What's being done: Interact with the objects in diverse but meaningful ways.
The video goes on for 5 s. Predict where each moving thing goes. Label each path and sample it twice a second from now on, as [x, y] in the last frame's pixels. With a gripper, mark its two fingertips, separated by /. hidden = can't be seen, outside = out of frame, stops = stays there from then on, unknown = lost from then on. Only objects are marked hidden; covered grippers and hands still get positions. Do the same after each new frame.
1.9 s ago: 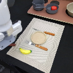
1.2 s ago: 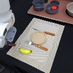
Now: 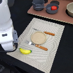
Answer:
brown sausage: [10, 45] [10, 45] [10, 45] [10, 45] [10, 45] [9, 46] [9, 46] [10, 45] [10, 34] [12, 16] [17, 3]
gripper: [11, 45]/[9, 35] [6, 47]/[8, 37] [3, 50]/[7, 40] [4, 50]/[8, 41] [4, 50]/[8, 41] [5, 48]/[7, 43] [6, 46]/[7, 45] [7, 45]/[8, 43] [6, 34]/[7, 32] [9, 15]/[10, 14] outside

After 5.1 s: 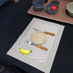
brown sausage: [18, 0] hidden hidden hidden hidden hidden hidden hidden hidden [38, 1] [38, 2]

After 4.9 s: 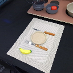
brown sausage: [38, 1] [39, 4] [39, 5] [39, 5] [39, 5] [39, 5] hidden hidden hidden hidden hidden
gripper: outside outside outside outside outside [43, 3]/outside [44, 9]/[46, 3] [42, 15]/[45, 8] [39, 22]/[43, 15] [35, 29]/[40, 22] [32, 35]/[38, 28]

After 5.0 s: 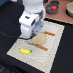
gripper: [32, 35]/[38, 28] [31, 39]/[35, 30] [27, 43]/[30, 34] [22, 48]/[25, 38] [21, 50]/[25, 40] [22, 52]/[26, 41] [23, 54]/[26, 44] [23, 56]/[26, 46] [23, 54]/[25, 49] [24, 53]/[24, 51] [28, 51]/[29, 48]

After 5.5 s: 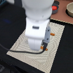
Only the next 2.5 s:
yellow toy banana: hidden hidden [45, 19] [45, 17] [42, 18] [40, 22]
gripper: [38, 39]/[39, 36] [44, 26]/[44, 23] [45, 19]/[45, 17] [45, 17]/[45, 16] [42, 19]/[42, 17] [40, 23]/[39, 21]

